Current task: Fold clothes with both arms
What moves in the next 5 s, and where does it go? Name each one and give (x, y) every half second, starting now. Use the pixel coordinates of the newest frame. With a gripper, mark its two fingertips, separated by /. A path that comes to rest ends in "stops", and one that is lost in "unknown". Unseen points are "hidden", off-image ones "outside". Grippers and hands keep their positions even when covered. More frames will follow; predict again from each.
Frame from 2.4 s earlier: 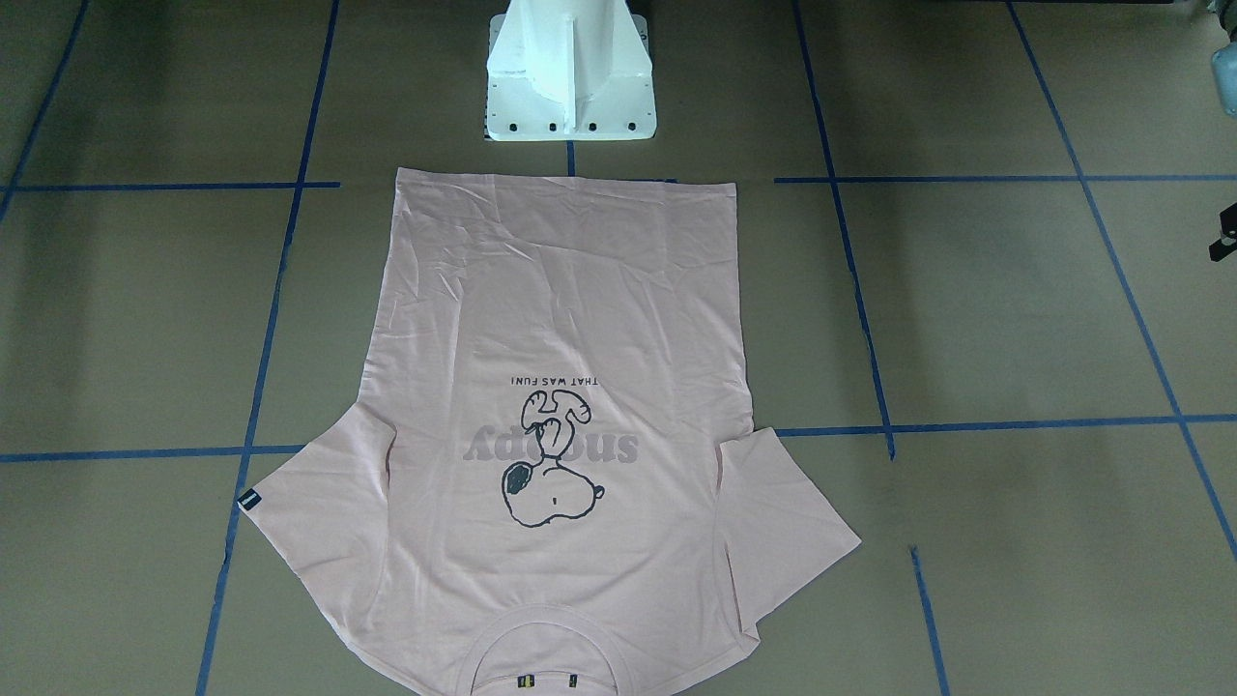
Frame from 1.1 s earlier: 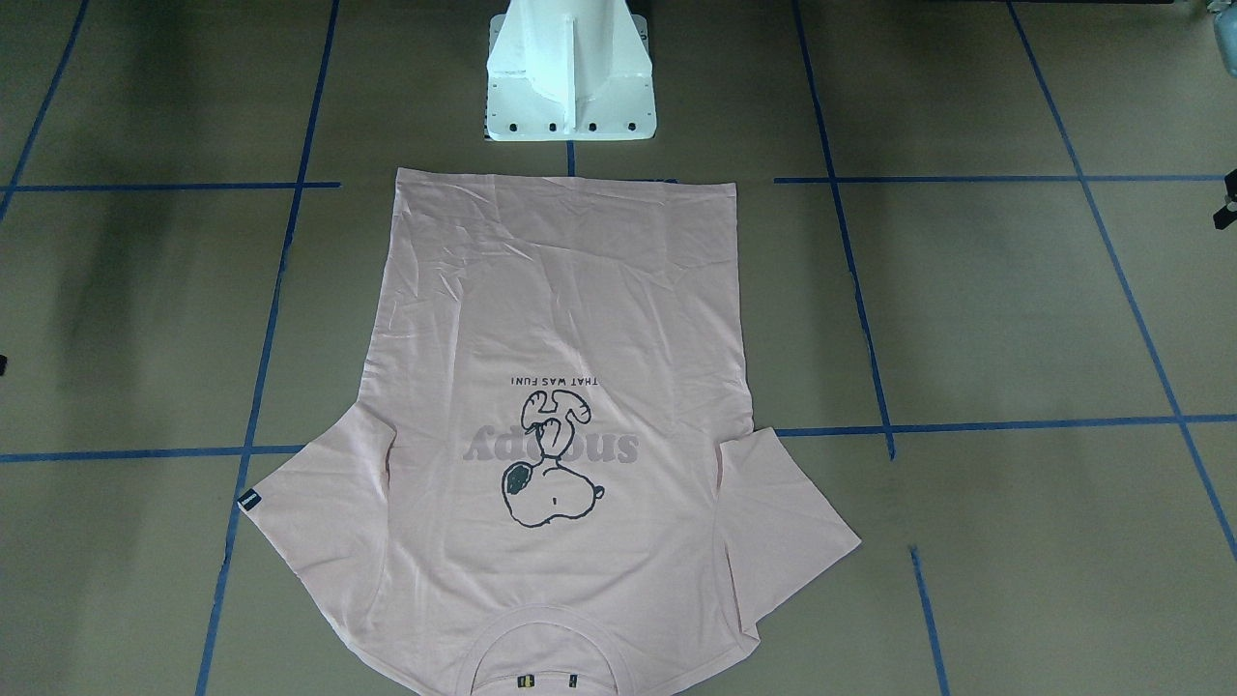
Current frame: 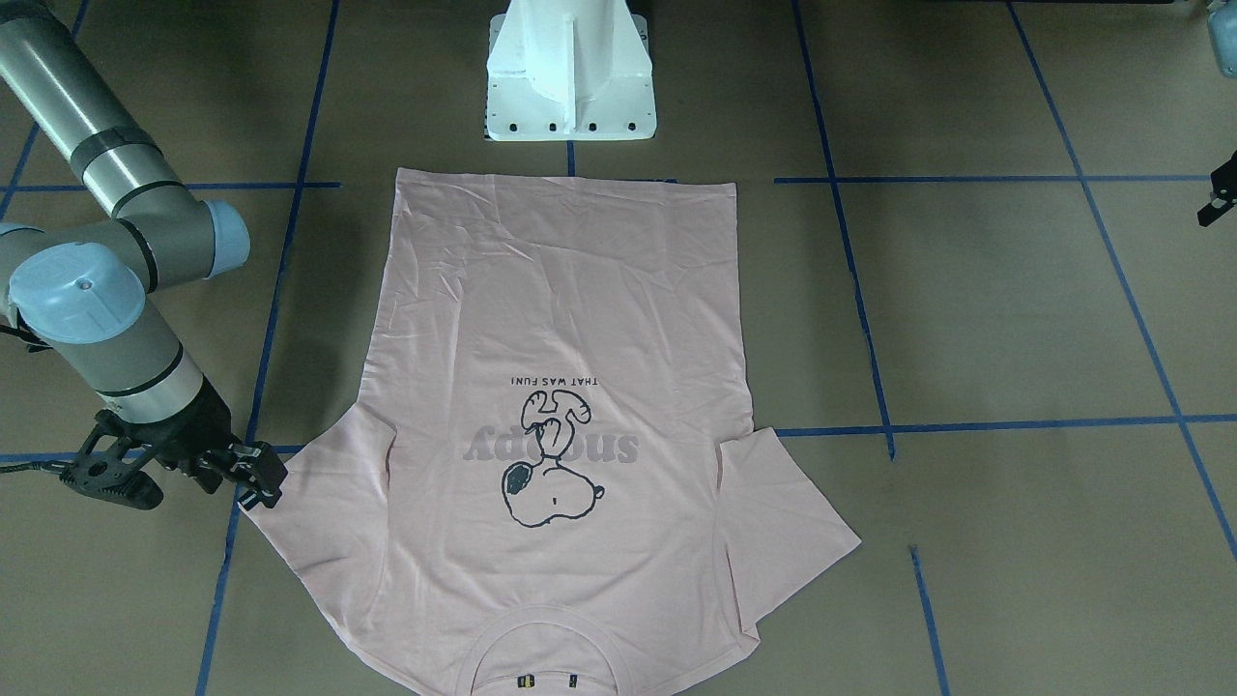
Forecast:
robot's left gripper: outside/(1205, 223) outside/(1197, 224) outside/(1197, 224) outside/(1197, 223) outside/(1196, 222) outside/(1191, 223) (1153, 306)/(1083, 285) (942, 412)/(875, 406) (881, 474)/(816, 477) (884, 520)/(827, 524) (877, 539)/(836, 542)
robot's right gripper: (274, 503)/(219, 490) (276, 511)/(223, 498) (267, 513)/(240, 506) (284, 504)/(283, 504) (390, 503)/(388, 503) (456, 521)/(449, 519) (477, 488)/(419, 479) (398, 383)/(336, 381) (357, 313)/(298, 316) stops

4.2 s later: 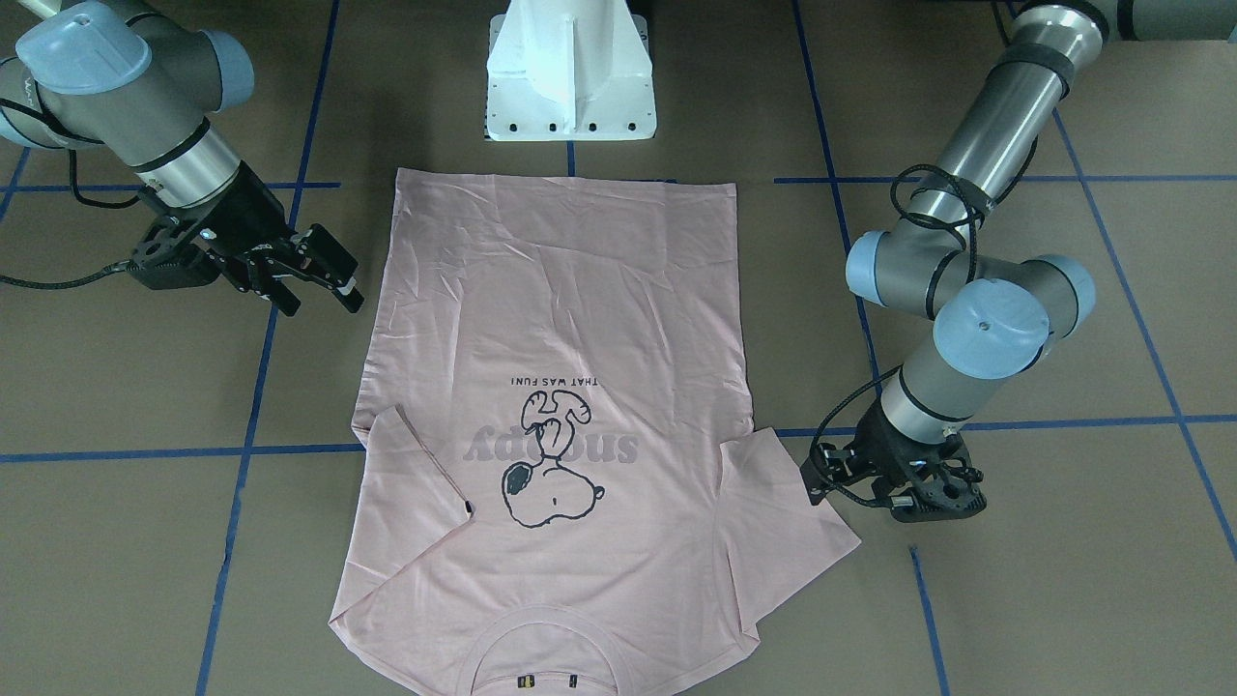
robot's left gripper: (876, 496)/(814, 499) (883, 527)/(831, 531) (873, 543)/(841, 546) (864, 546)/(846, 548) (846, 549)/(846, 549) (769, 536)/(769, 536) (681, 515)/(680, 516) (659, 538)/(659, 538) (672, 545)/(653, 546) (659, 423)/(615, 418) (647, 371)/(606, 364)
robot's right gripper: (358, 309)/(299, 313) (360, 307)/(301, 312) (358, 308)/(299, 312) (357, 309)/(298, 313) (359, 309)/(299, 313) (366, 308)/(307, 312) (370, 312)/(310, 315) (377, 311)/(318, 315) (382, 309)/(323, 313) (419, 288)/(364, 288) (456, 226)/(413, 219)

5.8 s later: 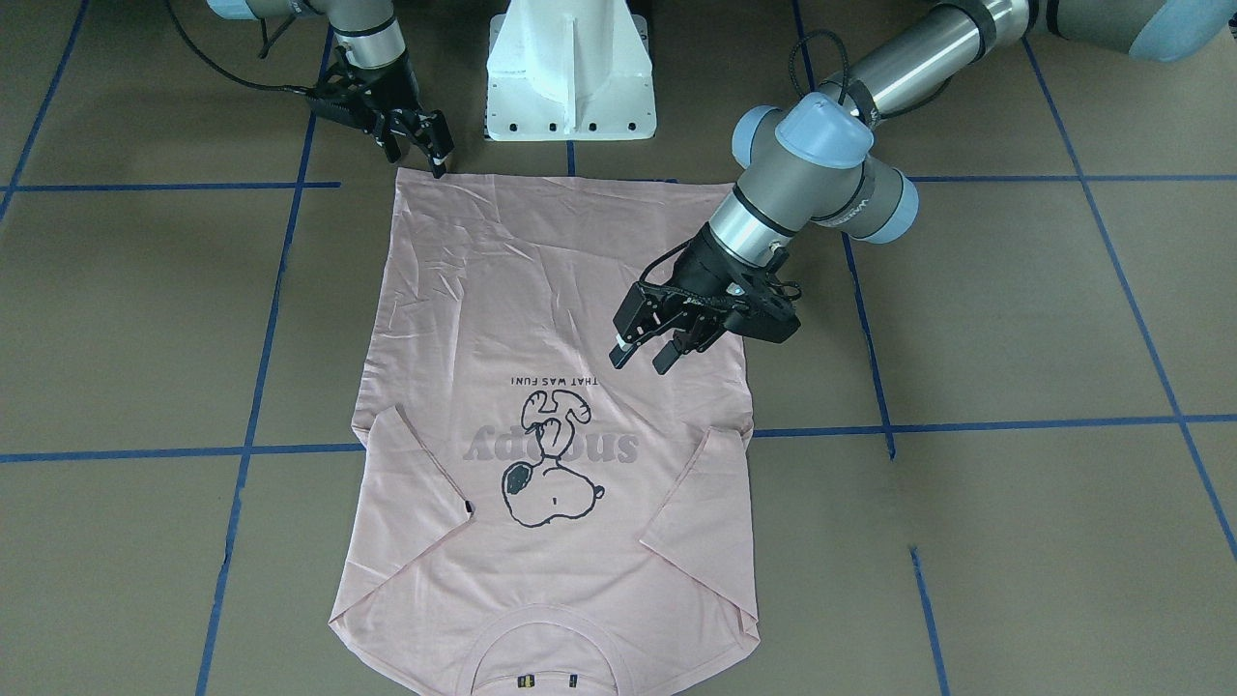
robot's left gripper: (654, 373)/(614, 366) (654, 373)/(613, 366) (654, 371)/(614, 364) (678, 299)/(640, 296) (706, 197)/(669, 208) (731, 171)/(702, 185) (728, 171)/(702, 183) (734, 179)/(705, 192) (740, 186)/(711, 200) (726, 192)/(719, 195) (723, 190)/(722, 190)
robot's right gripper: (440, 176)/(397, 162) (431, 181)/(394, 168) (413, 179)/(409, 177) (412, 168)/(411, 168) (406, 161)/(405, 161) stops

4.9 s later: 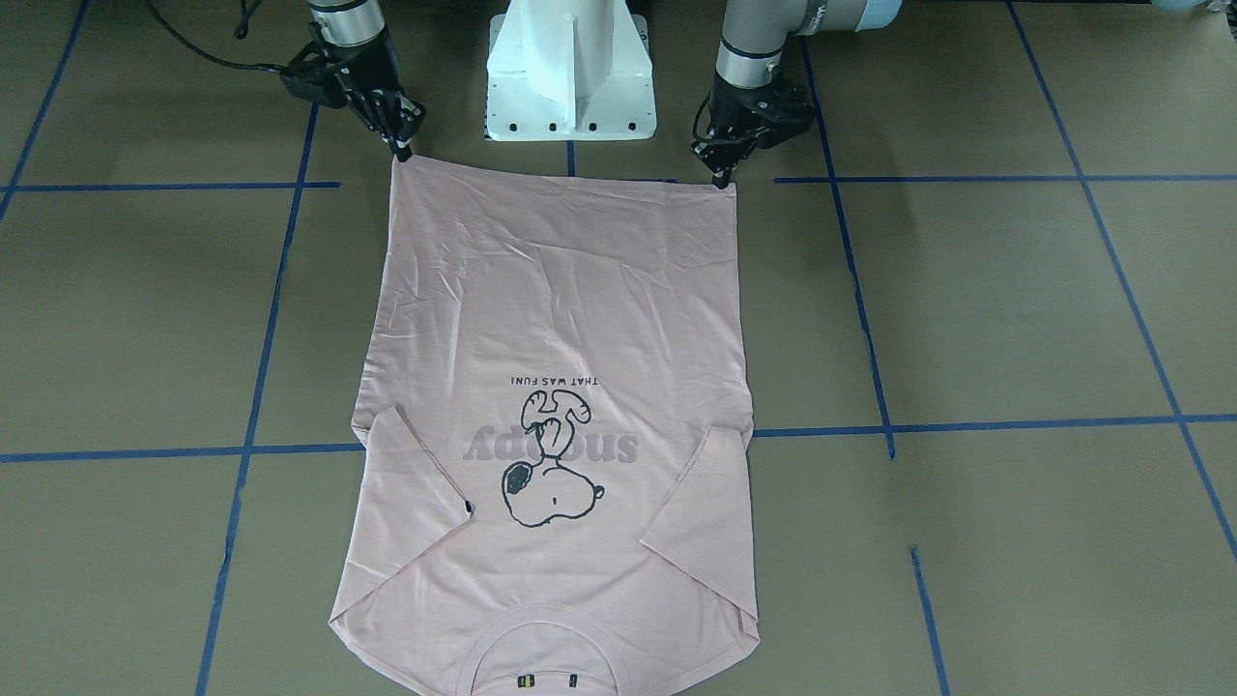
pink Snoopy T-shirt: (555, 447) (555, 447) (555, 447) (555, 447) (554, 443) (545, 409) (538, 384) (542, 403) (545, 421) (545, 439) (544, 444)
robot's left gripper: (720, 190)/(719, 190) (738, 185)/(717, 196) (745, 178)/(708, 196) (739, 185)/(713, 198) (725, 193)/(725, 194) (699, 175)/(698, 176) (688, 95)/(687, 96) (704, 126)/(703, 126) (733, 238)/(732, 238) (760, 310)/(758, 310) (761, 374)/(760, 374)
robot's right gripper: (405, 160)/(404, 160) (405, 160)/(404, 160) (405, 161)/(404, 160) (404, 161)/(404, 160) (403, 161)/(402, 161) (398, 153)/(397, 153) (377, 103)/(376, 103) (381, 136)/(380, 136) (371, 260)/(370, 260) (335, 386)/(333, 385) (325, 442)/(324, 441)

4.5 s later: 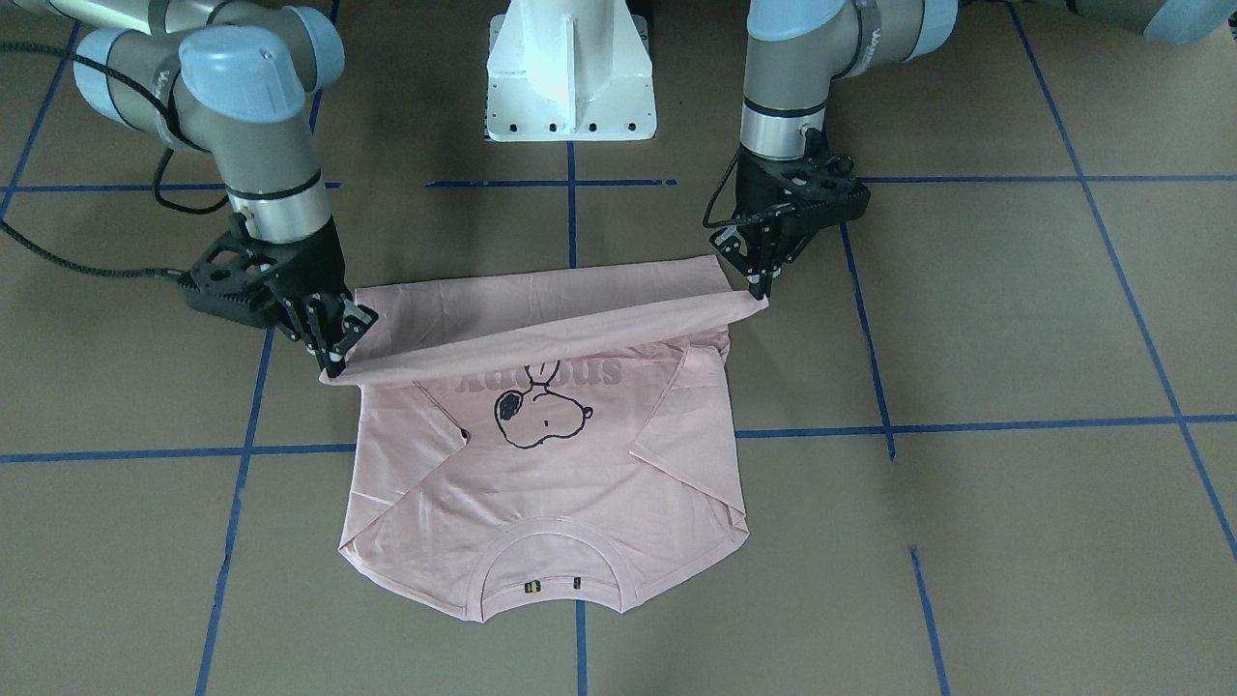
pink Snoopy T-shirt: (545, 439) (544, 444) (544, 448) (539, 454) (530, 462) (524, 469) stops
robot's left gripper: (759, 300)/(758, 300) (760, 369)/(759, 369) (748, 442)/(747, 442) (729, 470)/(728, 470) (738, 478)/(736, 478) (746, 481)/(746, 481) (745, 486)/(743, 487) (749, 489)/(727, 496) (740, 481)/(716, 488) (740, 467)/(715, 474) (745, 463)/(720, 469)
robot's right gripper: (335, 373)/(334, 373) (324, 437)/(323, 437) (340, 505)/(339, 504) (341, 525)/(340, 524) (328, 533)/(326, 533) (303, 536)/(301, 535) (295, 537)/(294, 536) (316, 534)/(306, 530) (351, 536)/(304, 519) (381, 394)/(333, 376) (370, 336)/(325, 317)

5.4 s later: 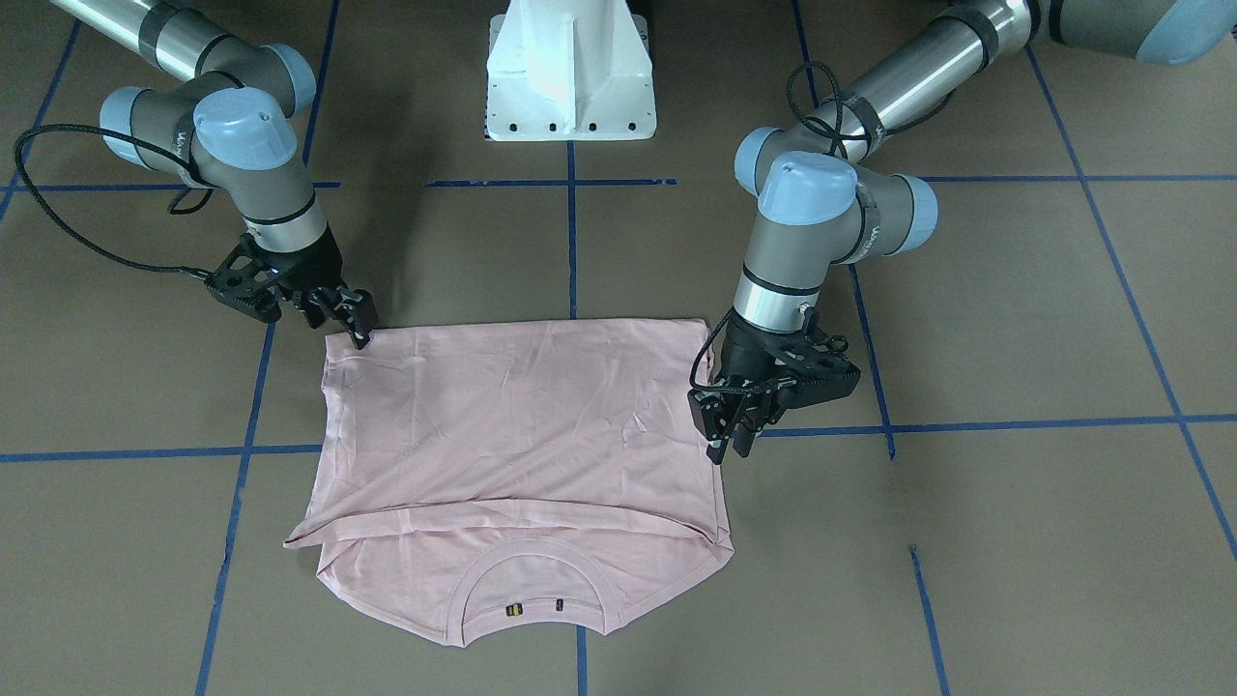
pink Snoopy T-shirt: (520, 472) (516, 462) (512, 452) (493, 390) (458, 275) (452, 255) stops
robot's left gripper: (739, 457)/(714, 464) (738, 455)/(713, 461) (735, 454)/(710, 460) (717, 426)/(692, 431) (706, 373)/(679, 377) (656, 312)/(627, 317) (652, 262)/(620, 266) (664, 249)/(632, 257) (658, 250)/(626, 260) (653, 251)/(621, 261) (661, 264)/(630, 274)
robot's right gripper: (363, 345)/(320, 326) (348, 351)/(324, 340) (345, 336)/(344, 335) (368, 178)/(367, 177) (425, 65)/(411, 63) (422, 113)/(369, 104) (412, 139)/(359, 130) (400, 160)/(347, 149) (390, 182)/(338, 168) (385, 193)/(333, 178) (380, 200)/(328, 185)

